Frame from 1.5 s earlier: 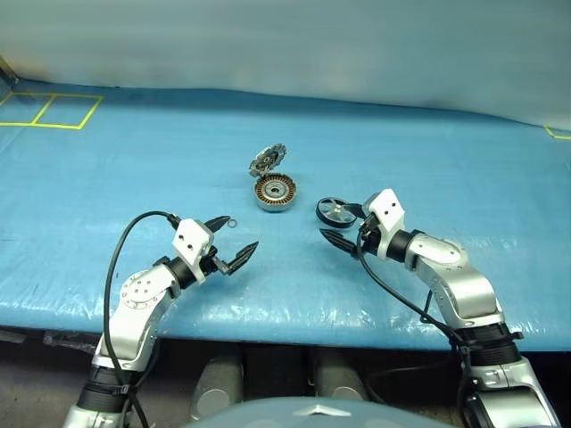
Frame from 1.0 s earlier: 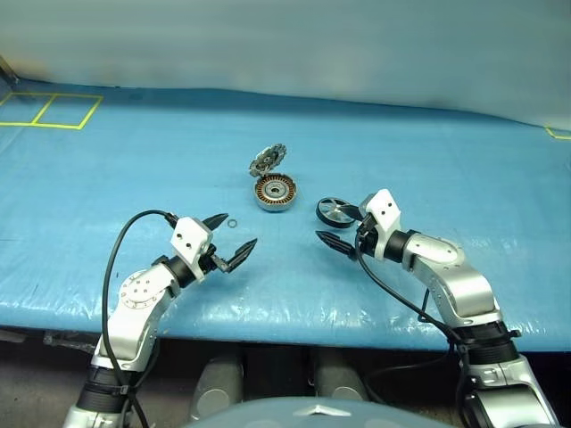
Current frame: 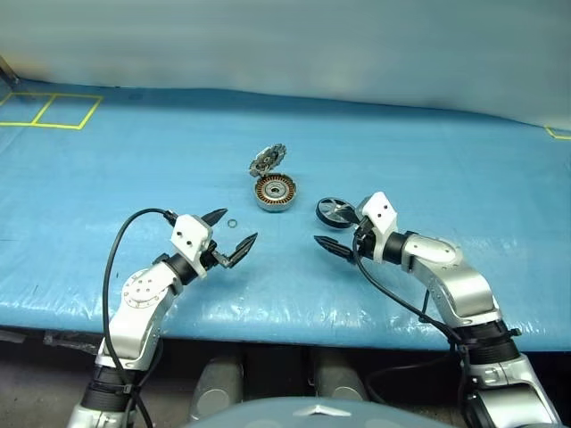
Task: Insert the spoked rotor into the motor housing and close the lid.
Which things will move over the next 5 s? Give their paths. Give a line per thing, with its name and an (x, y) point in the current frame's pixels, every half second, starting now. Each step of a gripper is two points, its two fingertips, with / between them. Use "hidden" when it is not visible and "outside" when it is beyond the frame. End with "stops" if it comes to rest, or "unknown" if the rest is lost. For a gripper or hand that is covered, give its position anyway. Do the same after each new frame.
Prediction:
round motor housing: (275, 192) (273, 192) (272, 193) (269, 193) (266, 194) (267, 197) (269, 201) (269, 218) (269, 230) stops
round metal motor lid: (268, 160) (266, 160) (264, 160) (260, 160) (257, 160) (265, 165) (275, 172) (275, 189) (262, 193) (267, 198) (266, 196)
spoked rotor: (336, 212) (335, 212) (335, 212) (331, 212) (327, 212) (326, 213) (325, 214) (329, 214) stops
left gripper: (227, 209)/(258, 233) (223, 216)/(255, 239) (219, 224)/(252, 245) (217, 226)/(249, 247) (217, 227)/(249, 247) (214, 227)/(247, 247) (212, 226)/(245, 245) (217, 221)/(249, 242) (221, 218)/(253, 242) (226, 219)/(257, 245) (232, 218)/(261, 246)
right gripper: (313, 236)/(334, 211) (293, 231)/(307, 201) (273, 226)/(280, 191) (268, 219)/(274, 189) (264, 220)/(270, 193) (264, 222)/(269, 197) (265, 222)/(268, 199) (263, 242)/(269, 216) (262, 258)/(273, 226) (270, 230)/(290, 202) (305, 221)/(331, 205)

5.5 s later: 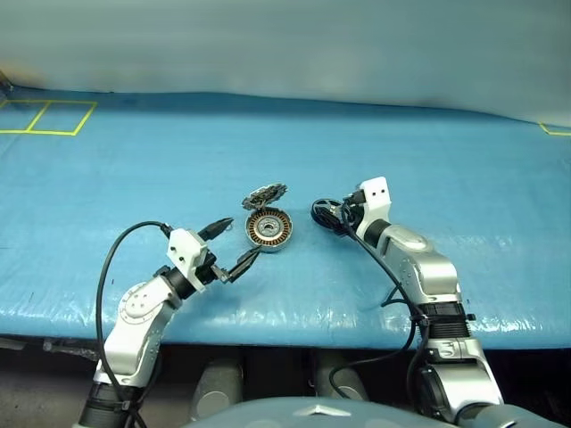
small metal washer: (228, 226) (228, 226) (228, 226) (228, 226) (231, 227) (231, 228) (237, 223) (260, 220) (271, 221) stops
left gripper: (234, 218)/(261, 247) (235, 221)/(261, 250) (211, 211)/(243, 231) (217, 213)/(243, 233) (228, 223)/(241, 232) (227, 225)/(236, 231) (234, 220)/(241, 227) (257, 216)/(262, 225) (270, 216)/(273, 225) stops
right gripper: (316, 209)/(343, 200) (317, 209)/(343, 200) (291, 223)/(311, 202) (286, 240)/(305, 216) (286, 240)/(306, 216) (286, 238)/(307, 215) (287, 243)/(307, 219) (287, 257)/(307, 232) (292, 256)/(315, 233) stops

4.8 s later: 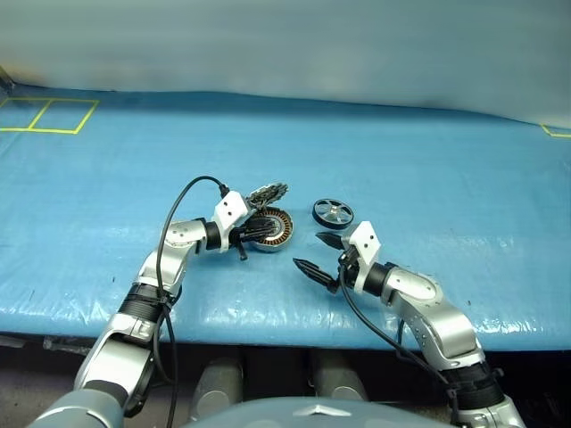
left gripper: (270, 220)/(274, 229) (270, 220)/(274, 230) (270, 216)/(278, 231) (270, 215)/(280, 231) (269, 218)/(273, 224) (271, 220)/(274, 224) (273, 220)/(276, 225) (275, 222)/(277, 226) (277, 224)/(280, 228) (276, 221)/(279, 225) (257, 232)/(260, 236)
right gripper: (293, 259)/(315, 235) (293, 258)/(316, 235) (294, 256)/(317, 233) (293, 251)/(316, 228) (291, 249)/(314, 224) (289, 252)/(312, 228) (289, 252)/(312, 228) (289, 251)/(312, 228) (289, 251)/(312, 228) (288, 249)/(311, 227) (290, 245)/(313, 224)

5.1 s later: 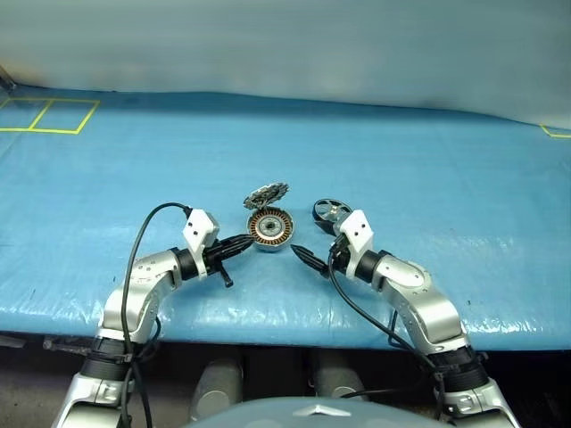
spoked rotor: (333, 214) (333, 214) (333, 214) (333, 214) (331, 215) (332, 216) (330, 216) (327, 216) (324, 216) (322, 216) (321, 211)
right gripper: (291, 244)/(314, 223) (297, 238)/(321, 215) (311, 227)/(334, 210) (327, 215)/(350, 206) (324, 225)/(342, 216) (328, 226)/(342, 218) (326, 228)/(339, 222) (324, 229)/(336, 222) (323, 229)/(334, 222) (321, 229)/(331, 222) (325, 224)/(332, 217)

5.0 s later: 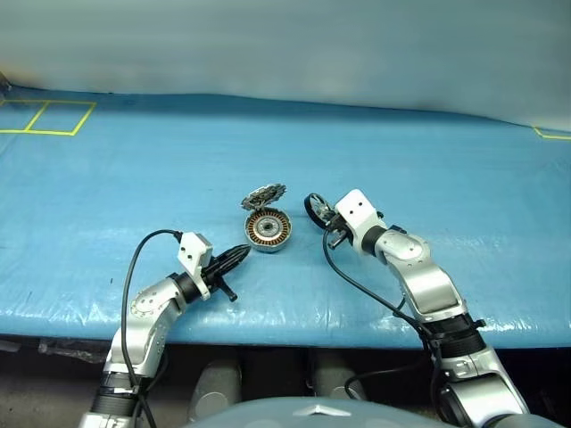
spoked rotor: (321, 211) (321, 210) (313, 210) (298, 214) (284, 213) (277, 215) (271, 218) (272, 215) (271, 218) stops
right gripper: (325, 224)/(332, 217) (326, 218)/(331, 213) (317, 218)/(321, 213) (303, 221)/(307, 217) (291, 219)/(294, 215) (282, 222)/(286, 217) (277, 226)/(282, 219) (280, 223)/(285, 216) (279, 226)/(284, 219) (278, 226)/(283, 219) (288, 230)/(292, 213)

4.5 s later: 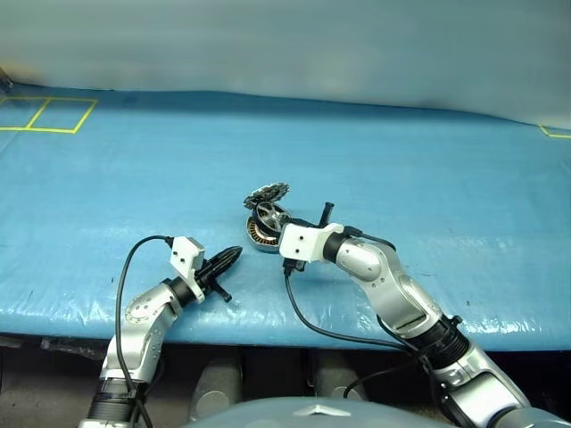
round metal motor lid: (266, 196) (266, 196) (266, 196) (266, 196) (266, 196) (267, 201) (269, 226) stops
left gripper: (240, 246)/(243, 249) (241, 245)/(244, 247) (242, 243)/(245, 246) (244, 218)/(247, 221) (249, 160)/(251, 163) (290, 185)/(292, 189) (284, 226)/(285, 229) (258, 204)/(259, 208) (242, 221)/(244, 225) (232, 234)/(234, 237) (231, 233)/(233, 235)
right gripper: (278, 226)/(283, 219) (288, 230)/(292, 213) (298, 233)/(301, 207) (312, 235)/(319, 207) (322, 239)/(333, 211) (332, 243)/(345, 216) (326, 241)/(338, 212) (280, 224)/(297, 205) (262, 230)/(286, 207) (258, 231)/(280, 211) (255, 231)/(276, 212)

